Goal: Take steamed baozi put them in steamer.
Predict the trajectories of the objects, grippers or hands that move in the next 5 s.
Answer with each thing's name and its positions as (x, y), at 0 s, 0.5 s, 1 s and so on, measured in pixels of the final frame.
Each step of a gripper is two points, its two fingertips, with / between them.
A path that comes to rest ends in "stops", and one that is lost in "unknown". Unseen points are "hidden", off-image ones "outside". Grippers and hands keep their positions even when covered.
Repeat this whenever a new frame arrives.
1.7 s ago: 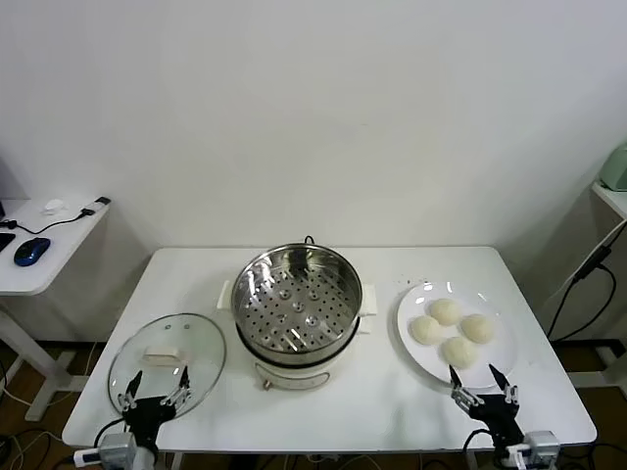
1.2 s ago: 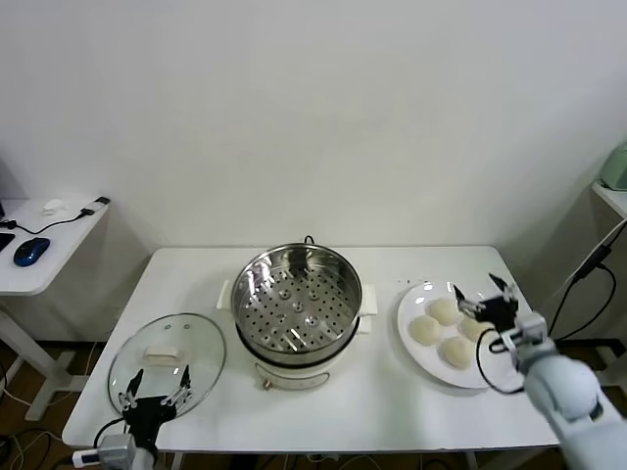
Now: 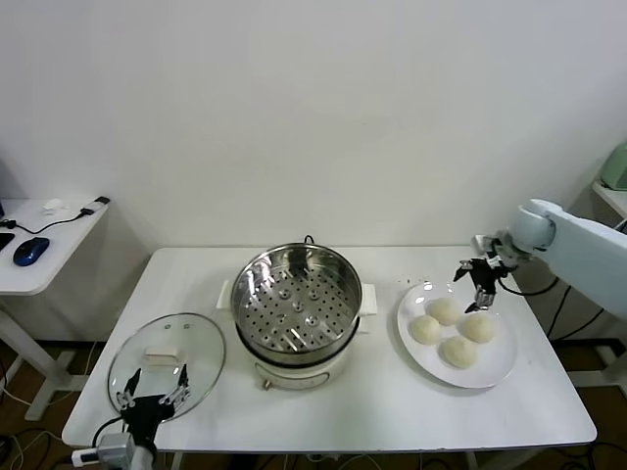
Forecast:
white steamed baozi: (445, 311) (444, 308) (443, 305) (420, 279) (362, 242) (314, 278) (299, 284) stops
robot's left gripper: (139, 369)/(184, 364) (142, 371)/(186, 366) (143, 370)/(187, 365) (146, 369)/(190, 365) (149, 367)/(193, 364) (148, 365)/(193, 362) (148, 362)/(192, 359) stops
robot's right gripper: (457, 284)/(466, 316) (449, 294)/(455, 324) (447, 301)/(450, 323) (436, 254)/(441, 276) (337, 239)/(358, 259) (298, 276)/(324, 283) (289, 276)/(313, 282) (284, 272)/(317, 281) (320, 235)/(354, 253) (426, 257)/(446, 289) (439, 297)/(448, 330)

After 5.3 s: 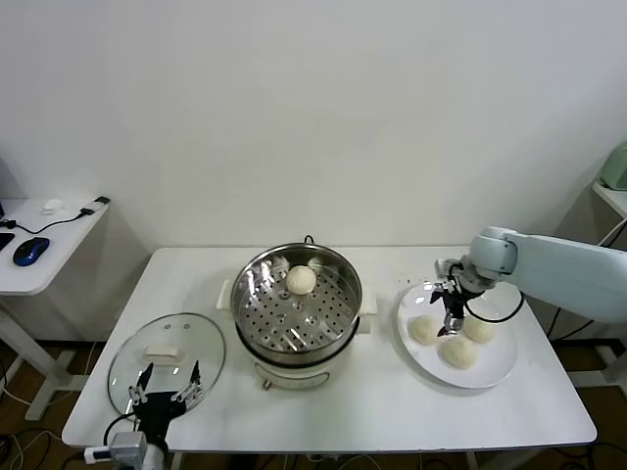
white steamed baozi: (425, 330) (425, 330) (426, 314) (387, 265) (311, 272) (286, 286) (276, 296) (267, 305) stops
robot's right gripper: (434, 305)/(440, 338) (428, 316)/(432, 346) (429, 305)/(432, 331) (391, 246)/(393, 273) (305, 260)/(305, 290) (280, 287)/(278, 316) (274, 285)/(272, 321) (327, 254)/(331, 289) (439, 287)/(449, 323) (465, 326)/(474, 362) (459, 332)/(466, 367)

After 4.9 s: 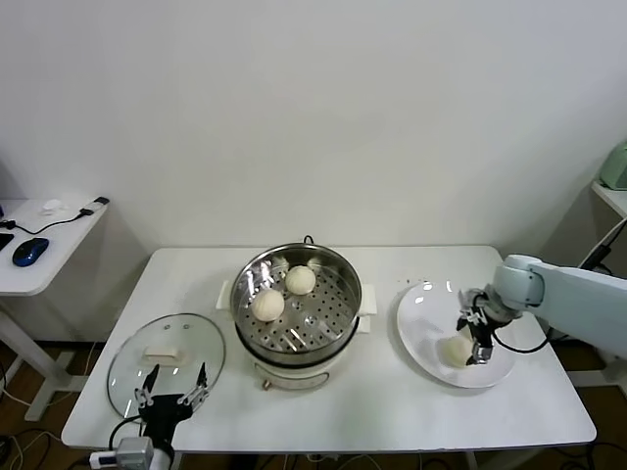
white steamed baozi: (459, 352) (456, 344) (427, 310) (359, 260) (306, 307) (294, 335) stops
robot's left gripper: (159, 365)/(203, 362) (160, 365)/(204, 362) (159, 359)/(204, 357) (155, 356)/(201, 353) (151, 357)/(197, 354) (153, 358)/(199, 355) (153, 356)/(199, 353) (153, 352)/(198, 350) (150, 358)/(196, 355) (151, 362)/(197, 359) (152, 363)/(197, 360)
robot's right gripper: (461, 331)/(469, 366) (458, 338)/(464, 366) (439, 296)/(448, 323) (332, 248)/(356, 269) (295, 307)/(322, 313) (280, 332)/(308, 335) (282, 311)/(324, 318) (399, 244)/(429, 270) (467, 282)/(483, 313) (477, 307)/(488, 339) (478, 313)/(486, 340)

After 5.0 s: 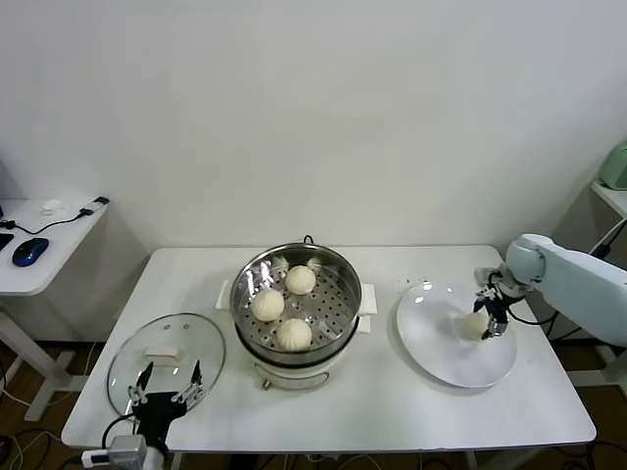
white steamed baozi: (476, 326) (430, 309) (383, 292) (337, 275) (335, 299) (331, 305) stops
robot's left gripper: (152, 363)/(197, 360) (153, 362)/(198, 360) (155, 356)/(200, 354) (152, 359)/(197, 357) (154, 359)/(198, 356) (154, 357)/(199, 355) (153, 356)/(199, 353) (152, 353)/(197, 350) (143, 343)/(189, 342) (128, 337)/(175, 338) (116, 344)/(151, 358)
robot's right gripper: (478, 313)/(486, 340) (473, 287)/(480, 311) (405, 237)/(411, 264) (342, 261)/(347, 290) (339, 286)/(343, 313) (334, 288)/(339, 321) (325, 255)/(328, 290) (368, 166)/(346, 192) (446, 207)/(414, 218) (469, 296)/(435, 300) (467, 334)/(432, 335)

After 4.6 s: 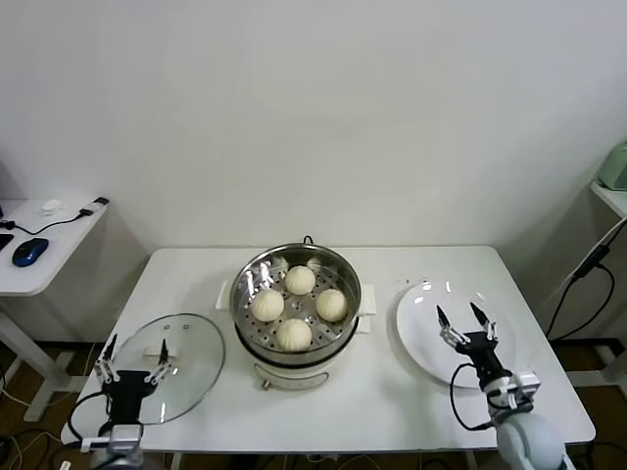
glass lid with white handle: (167, 367) (167, 367) (167, 367) (167, 367) (166, 366) (163, 365) (144, 343) (133, 304) (197, 296) (258, 288) (292, 290)
robot's left gripper: (119, 335)/(166, 339) (124, 347)/(154, 363) (142, 344)/(158, 363) (150, 333)/(161, 352) (153, 341)/(157, 350) (154, 341)/(155, 343) (116, 324)/(118, 326) (102, 278)/(104, 280) (179, 265)/(181, 267) (243, 256)/(245, 258) (284, 254)/(285, 257)
robot's right gripper: (469, 306)/(435, 309) (468, 337)/(433, 338) (471, 350)/(436, 350) (471, 357)/(436, 356) (471, 358)/(435, 357) (467, 360)/(431, 361) (471, 360)/(434, 361) (473, 358)/(435, 360) (469, 357)/(432, 360) (473, 361)/(435, 363) (476, 366)/(439, 368)

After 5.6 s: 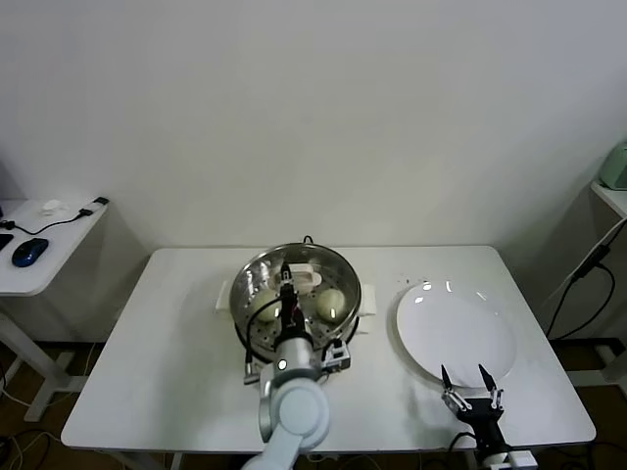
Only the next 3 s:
robot's left gripper: (285, 262)/(286, 265) (283, 265)/(284, 267) (287, 260)/(291, 276) (262, 255)/(277, 283) (135, 256)/(179, 273) (135, 319)/(180, 322) (151, 350)/(193, 349)
robot's right gripper: (478, 368)/(440, 368) (477, 366)/(439, 367) (474, 364)/(437, 364) (468, 361)/(431, 363) (471, 353)/(433, 355) stops

